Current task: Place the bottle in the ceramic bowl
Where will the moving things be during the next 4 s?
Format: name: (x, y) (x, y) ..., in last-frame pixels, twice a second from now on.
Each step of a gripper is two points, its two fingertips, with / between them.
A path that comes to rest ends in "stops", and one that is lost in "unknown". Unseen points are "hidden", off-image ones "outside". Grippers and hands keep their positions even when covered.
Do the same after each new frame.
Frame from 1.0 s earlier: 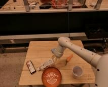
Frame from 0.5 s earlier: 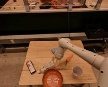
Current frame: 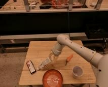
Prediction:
white plastic bottle: (45, 64) (45, 65) (46, 67) (47, 68) (48, 69) (52, 72) (54, 73) (54, 73) (56, 78)
robot's right gripper: (52, 61)/(51, 60) (51, 62)/(51, 61) (52, 64)/(52, 63) (52, 65)/(52, 64) (54, 66)/(54, 65) (59, 68)/(58, 68) (64, 72)/(59, 67) (65, 74)/(56, 64) (65, 74)/(56, 64)

